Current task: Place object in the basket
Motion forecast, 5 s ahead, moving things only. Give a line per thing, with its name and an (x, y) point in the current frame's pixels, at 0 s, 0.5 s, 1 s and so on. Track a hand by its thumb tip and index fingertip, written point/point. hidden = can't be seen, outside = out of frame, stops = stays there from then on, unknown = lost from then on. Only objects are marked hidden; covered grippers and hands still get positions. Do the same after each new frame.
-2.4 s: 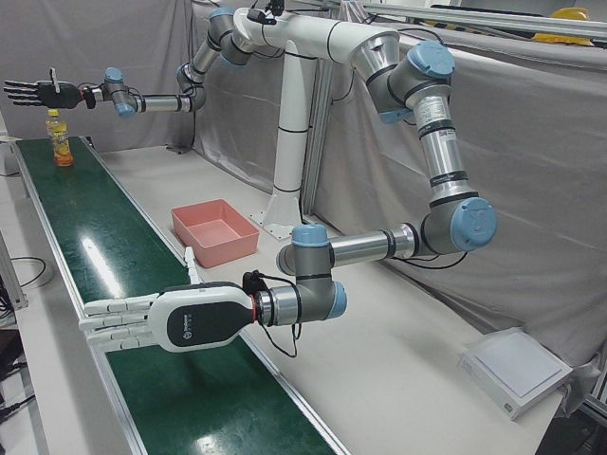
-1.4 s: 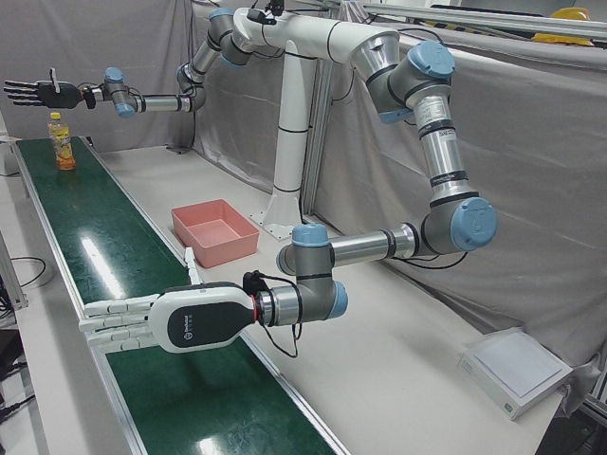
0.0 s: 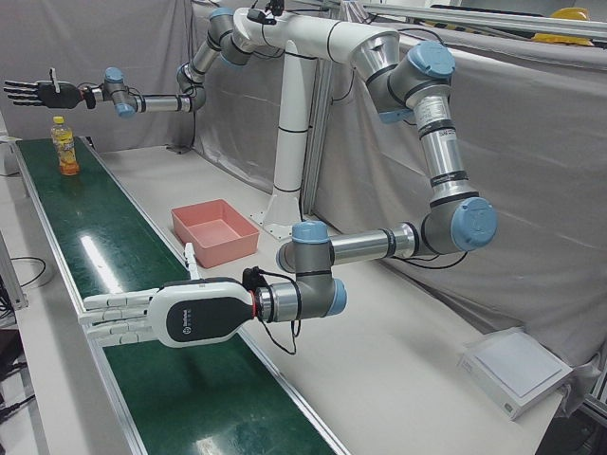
tea bottle with yellow cap: (64, 146) (65, 148) (67, 150) (68, 152) (69, 154) (70, 156) (72, 158) (73, 160) (75, 162) (76, 164) (77, 166)
right white robot hand: (189, 246)/(85, 302) (186, 250)/(86, 307) (183, 255)/(86, 310) (179, 258)/(86, 311) (177, 261)/(87, 314) (178, 262)/(88, 318) (179, 263)/(88, 320) (184, 260)/(88, 320) (186, 259)/(88, 320) (188, 261)/(92, 323) (199, 267)/(105, 335)

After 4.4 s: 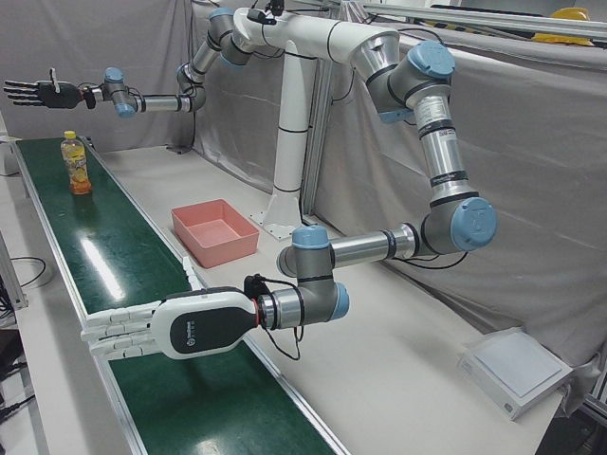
tea bottle with yellow cap: (76, 164) (77, 166) (78, 168) (80, 170) (81, 172) (83, 175) (85, 177) (86, 180) (88, 182) (90, 185) (92, 187)
right white robot hand: (186, 259)/(88, 320) (196, 266)/(101, 332) (201, 269)/(108, 338) (201, 269)/(109, 338) (200, 269)/(109, 338) (199, 266)/(108, 334) (199, 264)/(107, 331) (200, 263)/(107, 329) (200, 261)/(107, 328) stops

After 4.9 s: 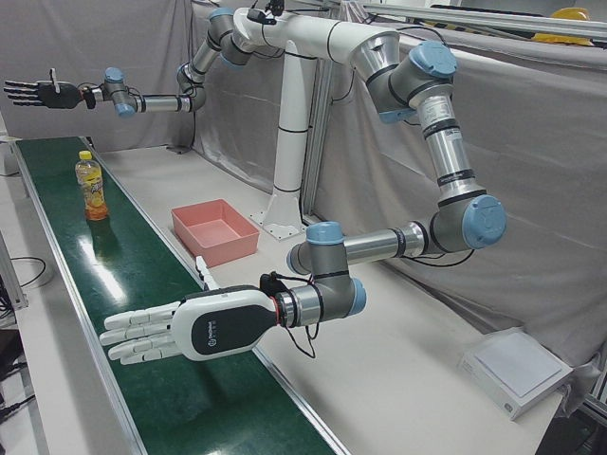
tea bottle with yellow cap: (91, 187) (93, 189) (95, 192) (97, 195) (99, 198) (101, 201) (103, 204) (105, 207) (107, 210) (109, 213) (112, 217)
right white robot hand: (199, 258)/(106, 323) (200, 257)/(106, 322) (200, 257)/(106, 321) (200, 255)/(106, 319) (200, 254)/(105, 317) (200, 252)/(105, 313) (199, 247)/(104, 301) (186, 235)/(91, 283) (171, 221)/(75, 262) (155, 207)/(58, 240) (151, 207)/(56, 236)

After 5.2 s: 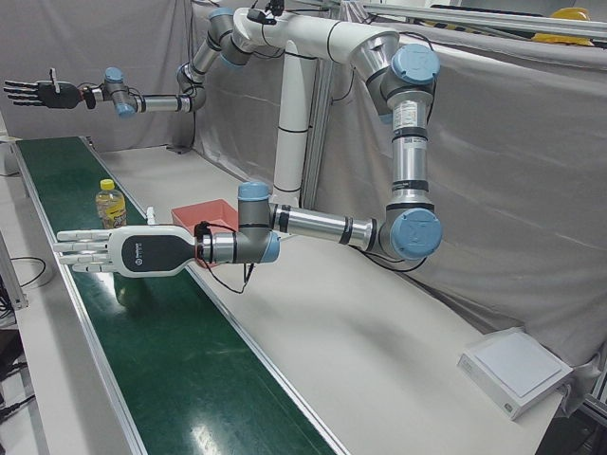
tea bottle with yellow cap: (113, 219) (115, 223) (118, 227) (120, 230) (125, 224) (133, 209) (141, 193) (175, 185) (190, 187) (186, 199) (183, 212)
right white robot hand: (151, 209)/(58, 236) (148, 203)/(60, 230) (146, 197)/(63, 224) (144, 198)/(61, 225) (144, 194)/(71, 216) (146, 184)/(90, 198) (149, 173)/(110, 180) (181, 168)/(149, 173) (202, 162)/(169, 168) (215, 157)/(170, 165) (227, 152)/(171, 162)

